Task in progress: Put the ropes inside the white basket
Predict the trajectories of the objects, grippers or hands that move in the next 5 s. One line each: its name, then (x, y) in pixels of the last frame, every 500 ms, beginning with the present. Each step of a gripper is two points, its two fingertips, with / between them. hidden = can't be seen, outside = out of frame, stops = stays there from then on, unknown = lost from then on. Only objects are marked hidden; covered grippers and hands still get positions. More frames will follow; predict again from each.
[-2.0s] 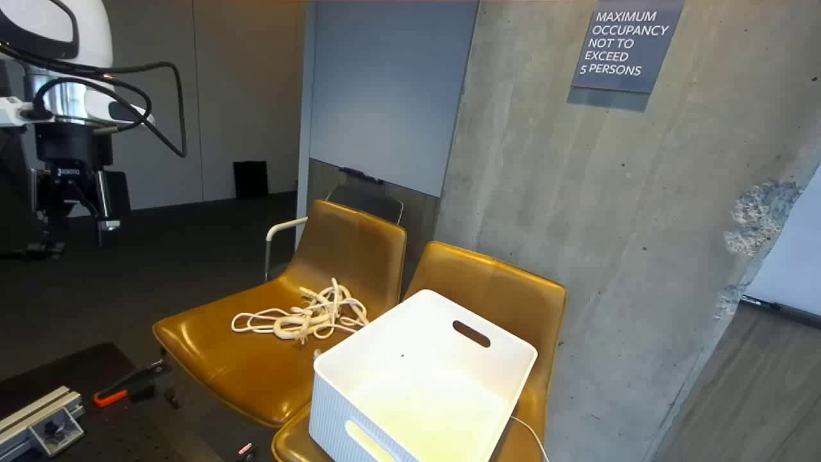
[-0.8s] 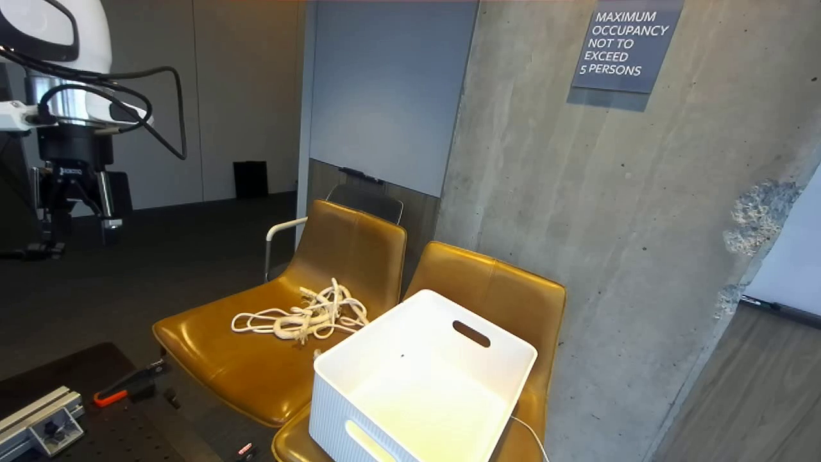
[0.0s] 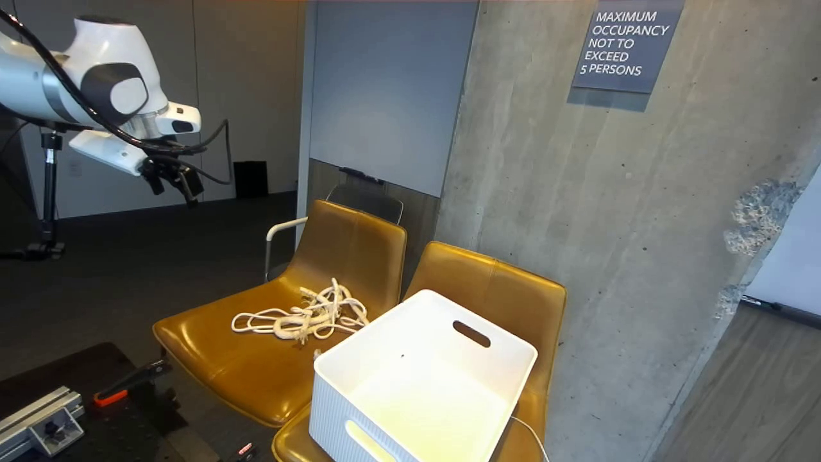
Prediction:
thin white rope bundle: (308, 314) (308, 314) (308, 314) (308, 314) (308, 315) (308, 315) (301, 320) (283, 323) (282, 321) (319, 294) (389, 258)
gripper: (195, 205)/(163, 192) (243, 222)/(213, 218) (280, 253)/(252, 251) (325, 277)/(299, 277) (323, 304)/(298, 302) (343, 311)/(319, 309) (332, 331)/(309, 327) (309, 335)/(297, 331) (286, 330)/(286, 330) (339, 275)/(339, 275) (410, 233)/(410, 233)

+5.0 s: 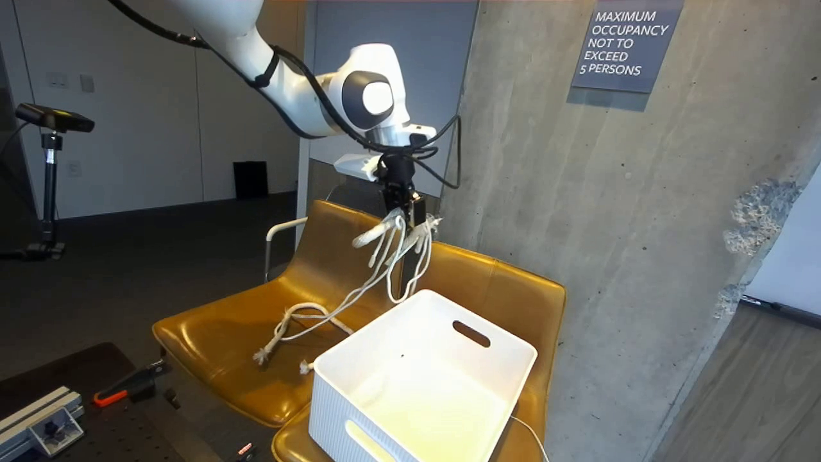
thin white rope bundle: (389, 258) (485, 223) (492, 225) (432, 278) (415, 313) (419, 363) (421, 392) (422, 404) stops
gripper: (410, 233)/(410, 233) (510, 198)/(510, 198) (561, 165)/(561, 165) (435, 245)/(435, 245) (430, 289)/(426, 286) (442, 256)/(421, 244) (346, 229)/(318, 216) (265, 244)/(235, 234) (279, 260)/(250, 256) (303, 307)/(276, 303) (302, 335)/(275, 329)

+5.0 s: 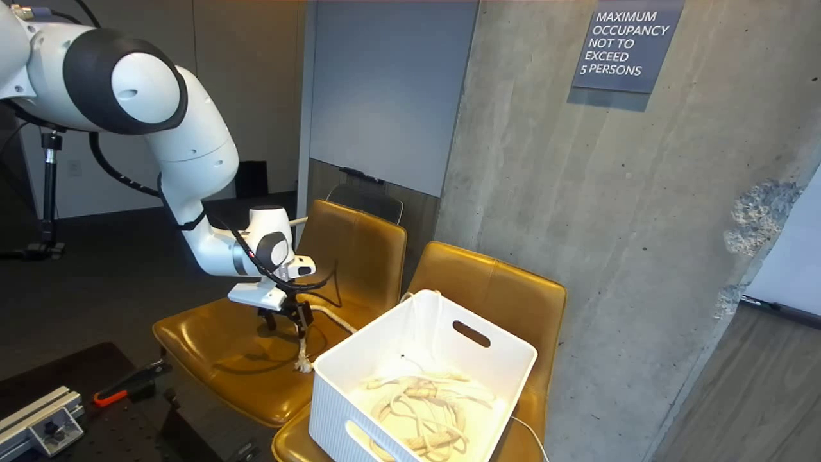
thick white rope: (323, 332) (323, 332) (323, 332) (323, 332) (318, 332) (327, 321) (344, 309) (373, 297) (403, 284) (429, 268) (453, 249)
gripper: (302, 335)/(275, 329) (307, 331)/(280, 325) (315, 330)/(288, 324) (311, 341)/(289, 336) (300, 342)/(294, 341) (293, 314)/(293, 314) (323, 266)/(323, 266) (343, 265)/(343, 265) (415, 243)/(415, 243) (463, 210)/(463, 210) (492, 183)/(492, 183)

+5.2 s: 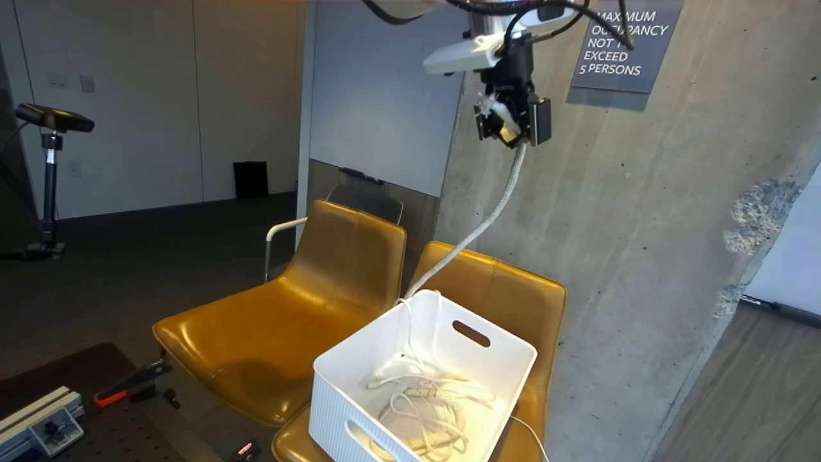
thick white rope: (463, 241) (549, 205) (520, 238) (471, 282) (468, 316) (453, 360) (436, 402) stops
gripper: (518, 159)/(518, 159) (590, 89)/(590, 89) (523, 123)/(523, 123) (485, 205)/(485, 205) (455, 237)/(455, 237) (445, 241)/(430, 233) (440, 238)/(408, 222) (383, 213)/(351, 203) (352, 194)/(318, 197) (366, 219)/(334, 234) (379, 256)/(346, 276)

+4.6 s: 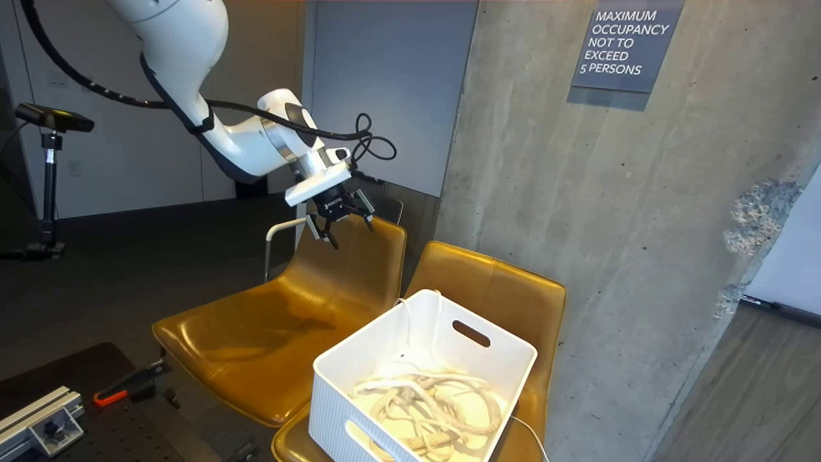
gripper: (372, 229)/(340, 245) (379, 261)/(346, 281) (373, 270)/(342, 291) (379, 281)/(349, 301) (393, 288)/(364, 308) (406, 298)/(384, 314) (400, 307)/(394, 311) (408, 290)/(407, 291) (462, 287)/(461, 288) (432, 369)/(418, 372) (412, 332)/(376, 334)

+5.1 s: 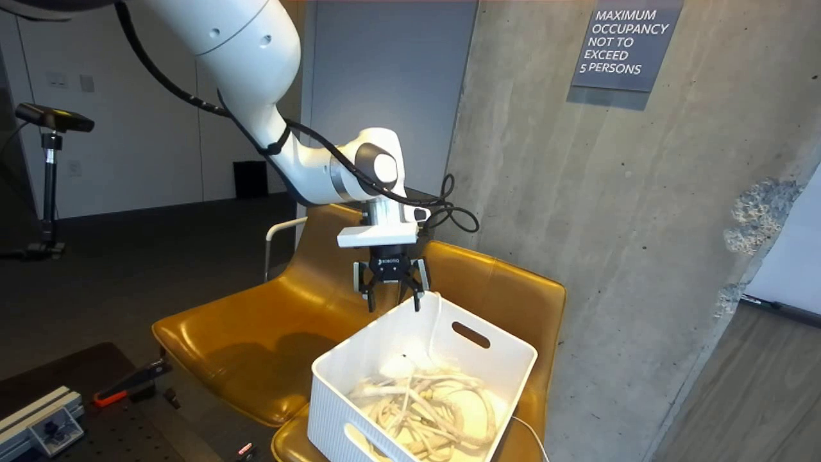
gripper: (417, 311)/(376, 312) (405, 255)/(370, 254) (401, 244)/(370, 244) (438, 256)/(406, 257) (446, 278)/(414, 279) (446, 282)/(414, 282) (442, 280)/(411, 282) (443, 288)/(412, 290) (447, 299)/(420, 300) (442, 298)/(428, 299) (434, 304)/(433, 304)

